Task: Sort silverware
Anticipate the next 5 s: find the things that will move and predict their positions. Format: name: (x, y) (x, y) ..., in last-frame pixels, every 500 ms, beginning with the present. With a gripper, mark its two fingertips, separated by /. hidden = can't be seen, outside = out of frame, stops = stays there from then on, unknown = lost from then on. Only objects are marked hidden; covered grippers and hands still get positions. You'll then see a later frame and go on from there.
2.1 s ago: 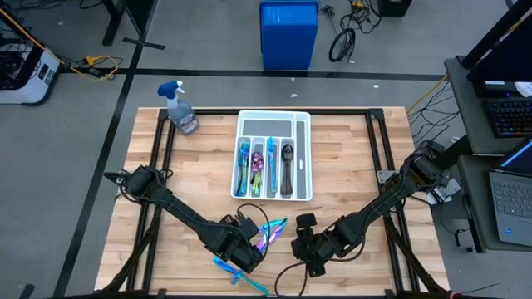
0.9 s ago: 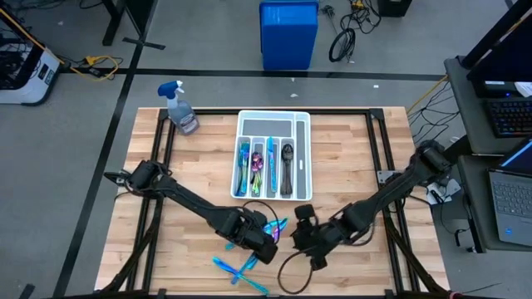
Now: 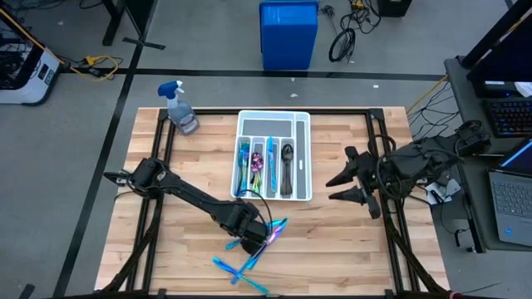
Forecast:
teal iridescent knife: (240, 276) (240, 276) (240, 276) (240, 276) (240, 276) (241, 276) (245, 271) (259, 255) stops
purple-bladed iridescent knife: (268, 243) (268, 243) (268, 243) (268, 243) (268, 243) (268, 243) (268, 243) (277, 232) stops
robot's left gripper: (233, 224)/(245, 238) (252, 252)/(266, 261) (249, 270)/(262, 267) (249, 284)/(260, 280) (242, 281)/(253, 276) (246, 285)/(256, 281) (250, 274)/(261, 270) (260, 260)/(270, 258) (254, 249)/(265, 248) (247, 254)/(258, 255) (239, 254)/(258, 257)

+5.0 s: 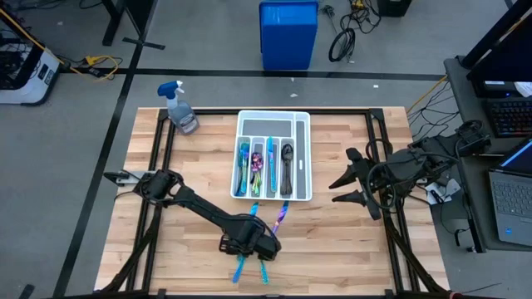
robot's left gripper: (239, 254)/(258, 257) (235, 243)/(254, 253) (233, 242)/(249, 256) (236, 251)/(244, 259) (240, 251)/(245, 257) (240, 252)/(240, 252) (230, 248)/(230, 248) (234, 243)/(234, 243) (227, 223)/(232, 233) (229, 219)/(232, 226) (237, 226)/(237, 226)
robot's right gripper: (333, 199)/(330, 189) (333, 199)/(330, 189) (333, 199)/(330, 189) (333, 198)/(330, 189) (330, 192)/(327, 183) (330, 192)/(327, 183) (328, 189)/(327, 180) (328, 189)/(327, 180) (328, 189)/(326, 180) (324, 185)/(324, 177) (324, 185)/(324, 177)

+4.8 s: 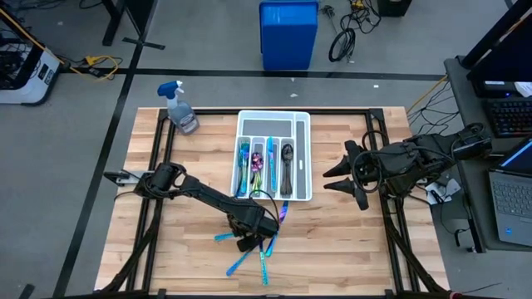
turquoise iridescent knife: (244, 232) (244, 233) (243, 244) (243, 250) (244, 250) (244, 250) (244, 250) stops
robot's left gripper: (235, 225)/(236, 227) (237, 229)/(237, 229) (235, 247)/(235, 248) (236, 253)/(237, 254) (243, 252)/(255, 261) (239, 250)/(251, 260) (238, 253)/(245, 259) (239, 252)/(240, 253) (238, 249)/(238, 250) (243, 249)/(244, 249) (243, 249)/(243, 249)

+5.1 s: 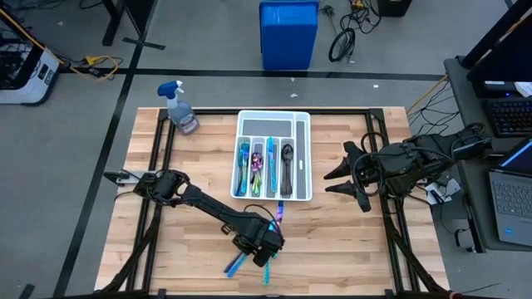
robot's left gripper: (243, 249)/(243, 249) (247, 250)/(247, 250) (247, 249)/(247, 249) (248, 247)/(248, 247) (250, 247)/(250, 247) (251, 247)/(251, 247) (253, 246)/(253, 246) (253, 245)/(253, 245) (249, 251)/(251, 252) (241, 249)/(254, 258) (244, 248)/(249, 254)
robot's right gripper: (326, 188)/(324, 179) (326, 188)/(324, 179) (329, 191)/(328, 182) (310, 213)/(308, 204) (302, 226)/(300, 218) (290, 234)/(288, 226) (278, 232)/(277, 225) (275, 222)/(274, 215) (282, 227)/(280, 220) (300, 219)/(297, 211) (300, 217)/(298, 210)

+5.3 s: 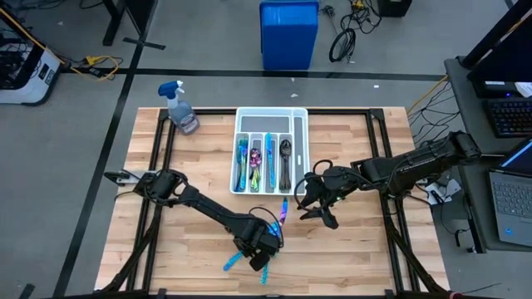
turquoise iridescent knife: (250, 244) (256, 239) (263, 228) (273, 182) (274, 146) (272, 144) (271, 153) (270, 162) stops
robot's left gripper: (246, 249)/(246, 249) (249, 247)/(249, 247) (251, 244)/(252, 244) (271, 194)/(272, 194) (276, 147)/(277, 147) (268, 160)/(269, 160) (273, 171)/(274, 171) (271, 173)/(273, 173) (268, 170)/(275, 171) (267, 132)/(271, 132) (267, 128)/(267, 128)
robot's right gripper: (300, 217)/(298, 210) (300, 217)/(297, 209) (304, 211)/(302, 204) (321, 193)/(317, 185) (328, 190)/(323, 183) (325, 184)/(321, 177) (321, 172)/(318, 165) (321, 169)/(318, 162) (321, 169)/(318, 162) (320, 168)/(317, 161) (316, 160)/(315, 154)

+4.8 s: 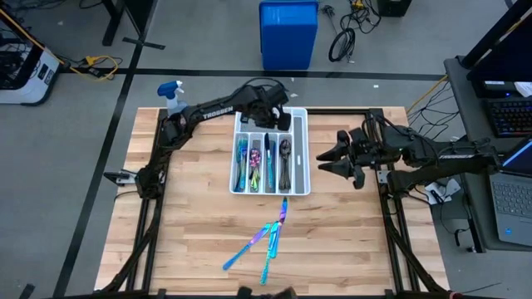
robot's left gripper: (270, 126)/(270, 126) (268, 131)/(268, 131) (266, 135)/(267, 135) (270, 142)/(270, 142) (264, 171)/(264, 171) (264, 215)/(272, 221) (261, 246)/(275, 248) (262, 248)/(275, 251) (274, 233)/(282, 237) (267, 250)/(275, 253) (261, 256)/(272, 260)
robot's right gripper: (318, 165)/(316, 159) (315, 154)/(315, 148) (315, 147)/(315, 141) (315, 147)/(315, 141) (315, 148)/(315, 142) (316, 162)/(315, 156) (323, 178)/(323, 173) (324, 180)/(324, 175) stops

